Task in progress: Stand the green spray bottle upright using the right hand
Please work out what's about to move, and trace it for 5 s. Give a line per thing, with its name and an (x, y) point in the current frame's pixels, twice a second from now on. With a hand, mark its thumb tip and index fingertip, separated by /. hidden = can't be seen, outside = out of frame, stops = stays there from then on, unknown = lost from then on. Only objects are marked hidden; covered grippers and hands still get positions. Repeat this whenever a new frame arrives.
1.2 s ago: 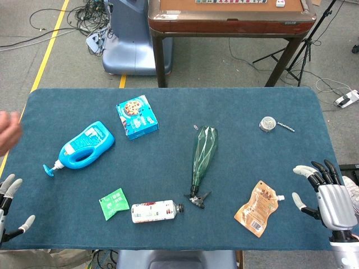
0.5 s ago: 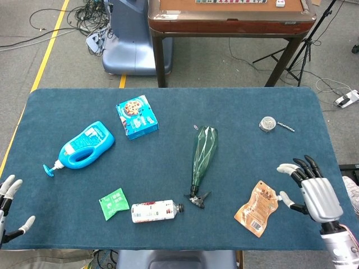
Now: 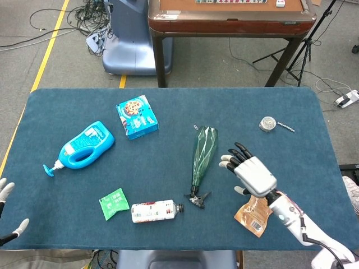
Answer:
green spray bottle: (203, 161) (203, 161) (203, 161) (202, 160) (201, 155) (209, 149) (218, 152) (214, 155) stops
left robot hand: (27, 220)/(13, 184) (22, 222)/(7, 186) (15, 225)/(0, 192) (15, 225)/(0, 192) (17, 224)/(2, 191) (22, 223)/(8, 189) (25, 222)/(12, 188) stops
right robot hand: (236, 188)/(219, 164) (205, 178)/(196, 166) (195, 180)/(183, 171) (194, 180)/(182, 173) (194, 171)/(182, 164) (203, 156)/(196, 143) (219, 154)/(215, 137) (216, 155)/(212, 141) (215, 163)/(212, 139) (217, 165)/(216, 134) (235, 163)/(234, 133)

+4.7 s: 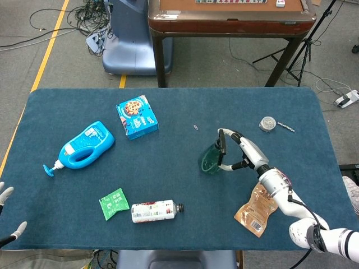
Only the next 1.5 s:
left robot hand: (26, 222)/(12, 188) (25, 221)/(12, 187) (30, 219)/(17, 184) (33, 216)/(21, 182)
right robot hand: (219, 165)/(218, 132) (246, 161)/(245, 134) (285, 179)/(285, 158) (292, 198)/(292, 178)

